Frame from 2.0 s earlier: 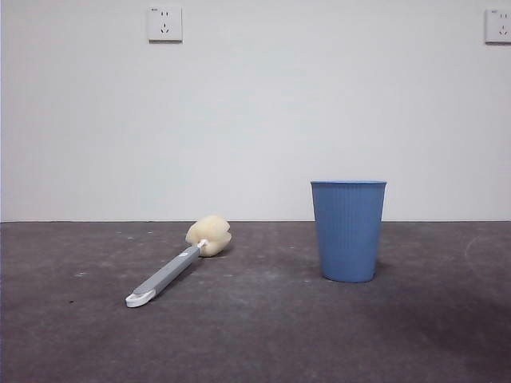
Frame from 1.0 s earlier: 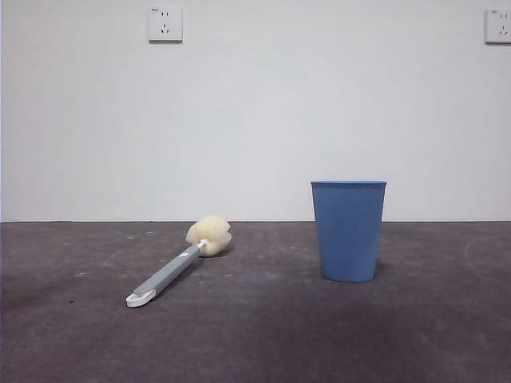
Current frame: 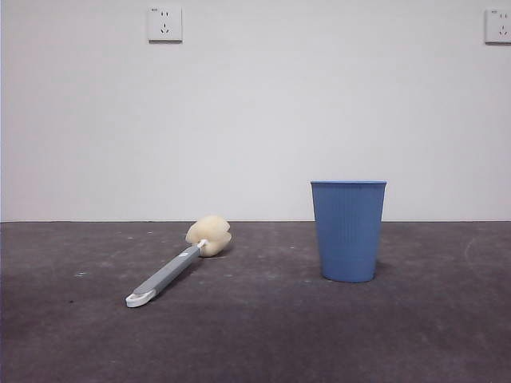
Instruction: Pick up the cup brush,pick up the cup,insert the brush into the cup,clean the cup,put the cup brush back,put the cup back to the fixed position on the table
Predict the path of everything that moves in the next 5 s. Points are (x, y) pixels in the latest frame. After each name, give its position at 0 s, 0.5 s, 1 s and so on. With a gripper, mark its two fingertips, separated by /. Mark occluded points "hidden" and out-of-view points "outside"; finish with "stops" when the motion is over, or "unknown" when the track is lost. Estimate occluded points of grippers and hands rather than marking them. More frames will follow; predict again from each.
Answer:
cup brush with grey handle and sponge head: (183, 259) (183, 259) (183, 259) (183, 259) (183, 259) (183, 259) (183, 253) (185, 226) (134, 57) (96, 30) (89, 38)
left gripper: outside outside (3, 76)/(43, 54) (77, 181)/(147, 165) (115, 233)/(190, 229) (123, 274)/(192, 278) (133, 275)/(172, 281) (140, 242)/(161, 251) (81, 73)/(100, 77) (34, 49)/(50, 46) (18, 57)/(35, 53)
right gripper: outside outside outside outside outside outside outside outside (398, 63)/(467, 123) (338, 191)/(416, 208) (311, 223)/(382, 235)

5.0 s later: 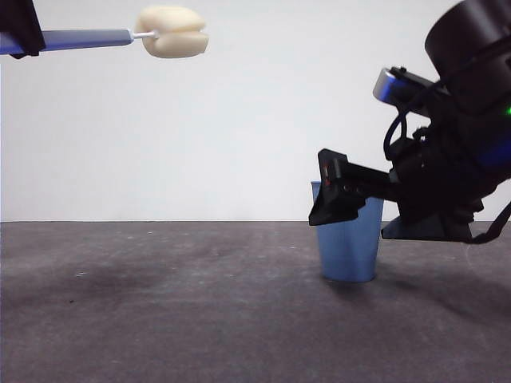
cup brush with grey handle and sponge head: (89, 38) (89, 38) (87, 43) (92, 75) (117, 137) (158, 187) (180, 228) (161, 215) (218, 229) (137, 182) (116, 126)
blue ribbed plastic cup: (348, 230) (348, 230) (349, 223) (381, 202) (423, 212) (407, 227) (389, 236) (387, 233) (381, 232) (384, 227) (381, 149)
left gripper: (18, 57)/(35, 53) (18, 57)/(35, 54) (11, 60)/(28, 58) (0, 85)/(10, 86) (14, 139)/(13, 145) (50, 190)/(45, 199) (71, 231)/(67, 242) (38, 215)/(32, 223) (121, 233)/(115, 242) (29, 175)/(28, 183) (42, 132)/(54, 135)
right gripper: (311, 223)/(382, 235) (310, 227)/(370, 239) (318, 229)/(369, 237) (361, 221)/(393, 215) (426, 246)/(423, 221) (429, 270)/(412, 237) (420, 285)/(393, 245) (416, 283)/(391, 242) (409, 281)/(386, 241) (405, 275)/(392, 238) (375, 185)/(393, 168)

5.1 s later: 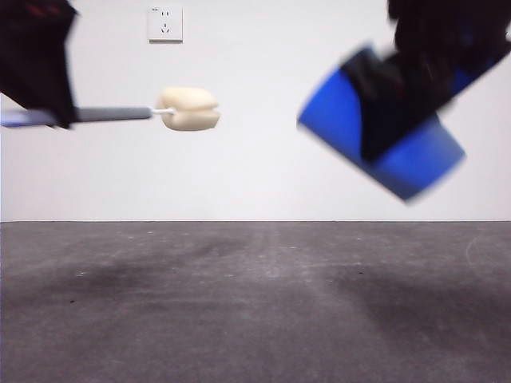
cup brush with grey handle and sponge head: (117, 114) (176, 210) (180, 247) (182, 250) (184, 255) stops
blue ribbed plastic cup: (380, 129) (386, 25) (389, 22) (389, 22) (385, 25) (369, 58) (348, 149) (348, 205) (349, 224) stops
left gripper: (54, 125)/(68, 127) (141, 222)/(160, 230) (147, 263)/(167, 272) (150, 269)/(175, 276) (146, 270)/(190, 267) (134, 207)/(179, 201) (94, 81)/(136, 65) (55, 53)/(97, 34) (49, 51)/(91, 34) (48, 52)/(90, 34) (32, 56)/(82, 38)
right gripper: (367, 162)/(393, 150) (346, 21)/(412, 30) (348, 15)/(414, 26) (348, 14)/(414, 27) (345, 18)/(412, 31) (333, 57)/(399, 67) (319, 158)/(374, 164) (323, 216)/(370, 219) (324, 235)/(372, 236) (334, 224)/(390, 228) (383, 188)/(444, 202)

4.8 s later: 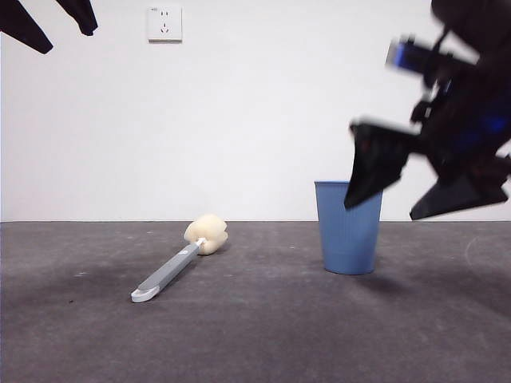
left gripper: (48, 52)/(90, 34) (13, 60)/(73, 42) (0, 64)/(66, 45) outside outside outside outside outside outside outside outside
right gripper: (347, 207)/(411, 216) (427, 165)/(483, 184) (458, 148)/(509, 172) (459, 148)/(509, 172) (459, 148)/(509, 172) (459, 148)/(509, 172) (466, 133)/(509, 158) (474, 115)/(509, 142) outside outside outside

